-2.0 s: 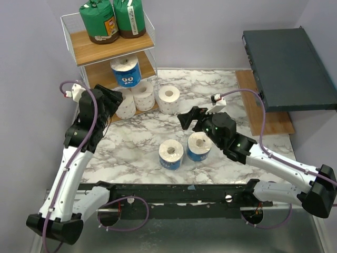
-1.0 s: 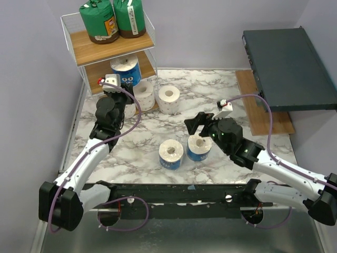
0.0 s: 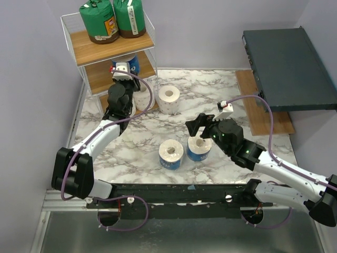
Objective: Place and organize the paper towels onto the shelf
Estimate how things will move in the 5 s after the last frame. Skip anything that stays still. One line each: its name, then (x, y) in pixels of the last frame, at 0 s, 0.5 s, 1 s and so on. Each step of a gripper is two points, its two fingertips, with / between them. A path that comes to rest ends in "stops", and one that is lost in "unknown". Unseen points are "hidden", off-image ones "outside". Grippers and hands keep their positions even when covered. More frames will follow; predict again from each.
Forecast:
blue wrapped paper roll: (125, 64) (125, 64) (125, 64) (125, 64) (129, 60) (132, 56) (134, 54) stops
robot's left gripper: (130, 71)/(135, 71) (121, 75)/(129, 74) (110, 76)/(125, 73) (114, 74)/(130, 71) (118, 66)/(133, 63) (122, 60)/(136, 58) (123, 56)/(137, 54) (120, 66)/(135, 64) (129, 86)/(143, 83) (125, 128)/(141, 119) (139, 142)/(155, 139)
robot's right gripper: (187, 122)/(203, 121) (187, 122)/(203, 121) (188, 122)/(204, 121) (188, 123)/(204, 122) (188, 124)/(204, 123) (187, 125)/(203, 124) (187, 125)/(203, 124) (187, 125)/(203, 124) (187, 126)/(203, 125) (190, 132)/(206, 131) (184, 139)/(199, 138)

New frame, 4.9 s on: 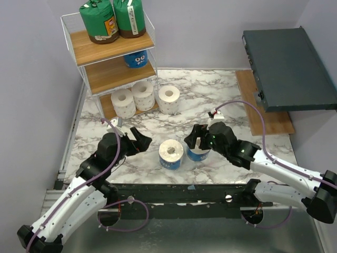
blue wrapped paper roll: (171, 154) (171, 154) (171, 154) (171, 154) (171, 154) (169, 153) (156, 147) (146, 147) stops
robot's left gripper: (136, 142)/(151, 139) (152, 145)/(168, 149) (154, 147)/(170, 151) (157, 146)/(170, 150) (161, 146)/(169, 149) (160, 146)/(167, 148) (146, 144)/(153, 143) (134, 148)/(140, 145) (131, 149)/(145, 139) (124, 143)/(140, 134) (129, 147)/(143, 142)
robot's right gripper: (185, 139)/(200, 138) (184, 139)/(199, 138) (185, 137)/(200, 136) (187, 137)/(202, 136) (189, 138)/(204, 137) (189, 137)/(204, 137) (190, 137)/(206, 137) (191, 139)/(206, 139) stops

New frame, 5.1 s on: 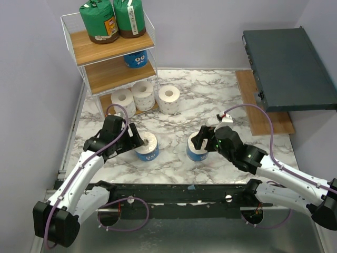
blue wrapped paper roll: (146, 147) (146, 147) (146, 147) (145, 146) (139, 127) (128, 101) (120, 81) (118, 75) (117, 70) (113, 70) (112, 71)
robot's left gripper: (129, 148)/(143, 143) (132, 147)/(144, 143) (135, 146)/(143, 143) (135, 146)/(142, 144) (128, 129)/(134, 125) (110, 100)/(115, 94) (106, 83)/(110, 76) (105, 79)/(108, 72) (103, 72)/(106, 65) (102, 73)/(105, 66) (101, 74)/(104, 66)

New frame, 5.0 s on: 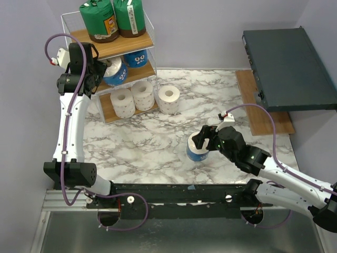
robot's left gripper: (101, 74)/(104, 66) (100, 77)/(105, 64) (101, 77)/(107, 62) (100, 84)/(107, 69) (108, 90)/(108, 90) (108, 85)/(108, 85) (108, 81)/(108, 81) (106, 78)/(106, 78) (104, 75)/(104, 75) (100, 75)/(100, 75) (104, 81)/(104, 81)

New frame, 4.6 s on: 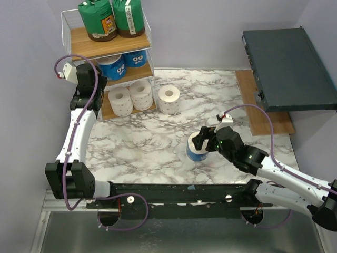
blue wrapped paper roll: (111, 65) (111, 64) (111, 64) (110, 62) (110, 60) stops
robot's left gripper: (101, 76)/(101, 76) (104, 80)/(104, 80) (109, 73)/(109, 73) (106, 70)/(106, 70) (105, 67)/(105, 67) (104, 66)/(104, 66) (105, 69)/(105, 69) (100, 77)/(101, 76) (78, 112)/(88, 97) (72, 95)/(88, 84) (73, 84)/(84, 78)

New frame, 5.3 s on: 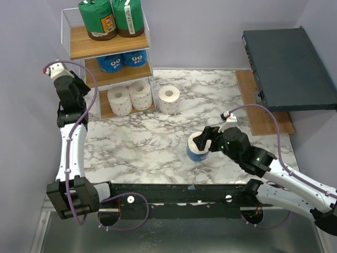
blue wrapped paper roll: (133, 53) (133, 53) (133, 53) (133, 53) (131, 54) (126, 55) (123, 56) (121, 56) stops
blue wrapped paper roll: (109, 58) (109, 58) (109, 58) (109, 58) (107, 60) (103, 64) (101, 67) (100, 69) stops
white wire shelf with wooden tiers: (111, 62) (111, 62) (111, 62) (111, 62) (108, 64) (105, 68) (103, 70) (101, 72) stops
green pack with orange label: (98, 18) (98, 18) (98, 18) (98, 18) (95, 21) (89, 24) (86, 26) (84, 27) stops
green pack with white stripe: (128, 16) (128, 16) (128, 16) (128, 16) (125, 16) (119, 17) (114, 18) (112, 18) stops
white dotted paper roll: (120, 101) (120, 101) (120, 101) (120, 101) (120, 103) (119, 105) (118, 107) stops
white dotted paper roll: (141, 95) (141, 95) (141, 95) (141, 95) (140, 95) (138, 95) (136, 96) stops
robot's left gripper: (76, 82)/(80, 79) (78, 82)/(78, 82) (74, 87)/(85, 81) (78, 82)/(83, 79) (82, 83)/(82, 83) (84, 91)/(84, 91) (87, 97)/(87, 97) (86, 107)/(92, 101) (89, 123)/(99, 112) (107, 142)/(117, 133) (129, 150)/(138, 144)
robot's right gripper: (194, 138)/(209, 137) (196, 138)/(211, 136) (197, 138)/(212, 136) (197, 138)/(212, 136) (196, 138)/(211, 137) (196, 138)/(211, 137) (193, 139)/(208, 137) (187, 135)/(202, 133) (174, 126)/(187, 124) (166, 116)/(180, 117) (197, 123)/(213, 125)

